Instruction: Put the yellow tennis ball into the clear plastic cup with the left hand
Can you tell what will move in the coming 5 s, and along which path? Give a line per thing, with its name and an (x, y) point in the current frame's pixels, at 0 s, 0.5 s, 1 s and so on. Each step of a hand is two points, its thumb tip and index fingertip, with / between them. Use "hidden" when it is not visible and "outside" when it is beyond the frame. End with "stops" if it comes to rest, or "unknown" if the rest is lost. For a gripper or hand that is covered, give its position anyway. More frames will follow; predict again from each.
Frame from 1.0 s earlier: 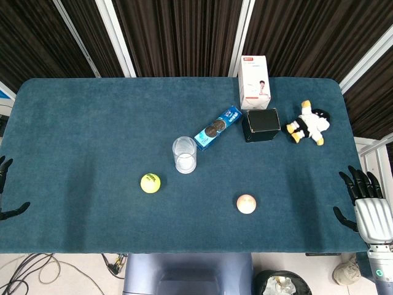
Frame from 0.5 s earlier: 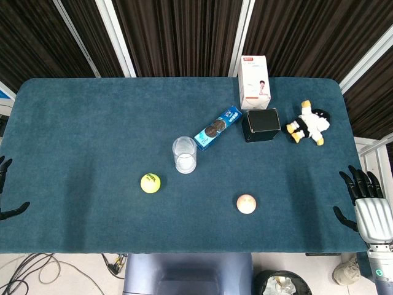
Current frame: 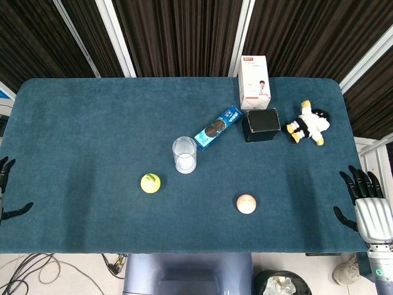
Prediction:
yellow tennis ball: (150, 183) (150, 183) (150, 183) (150, 183) (152, 183) (153, 184) (153, 182) (149, 161) (159, 141) (180, 141) (185, 150)
left robot hand: (33, 203)/(15, 160) (82, 199)/(76, 154) (123, 195)/(128, 153) (142, 197)/(148, 160) (148, 196)/(157, 165) (149, 197)/(158, 172) (150, 195)/(159, 171) (149, 175)/(156, 150) (160, 155)/(166, 128) (179, 154)/(186, 128) (184, 158)/(192, 129)
right robot hand: (335, 207)/(340, 172) (336, 207)/(342, 171) (336, 206)/(343, 171) (339, 206)/(346, 171) (341, 205)/(349, 170) (343, 205)/(351, 170) (343, 205)/(352, 170) (342, 205)/(350, 170) (342, 205)/(350, 170) (344, 204)/(353, 169) (346, 203)/(356, 168)

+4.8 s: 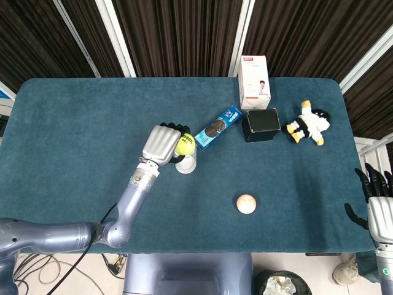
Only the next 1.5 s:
yellow tennis ball: (185, 144) (185, 158) stops
left robot hand: (184, 157)/(190, 131) (185, 160)/(195, 126) (125, 176)/(129, 138) (78, 189)/(76, 147)
right robot hand: (346, 203)/(356, 168) (347, 203)/(357, 168) (343, 204)/(351, 169) (340, 205)/(347, 170)

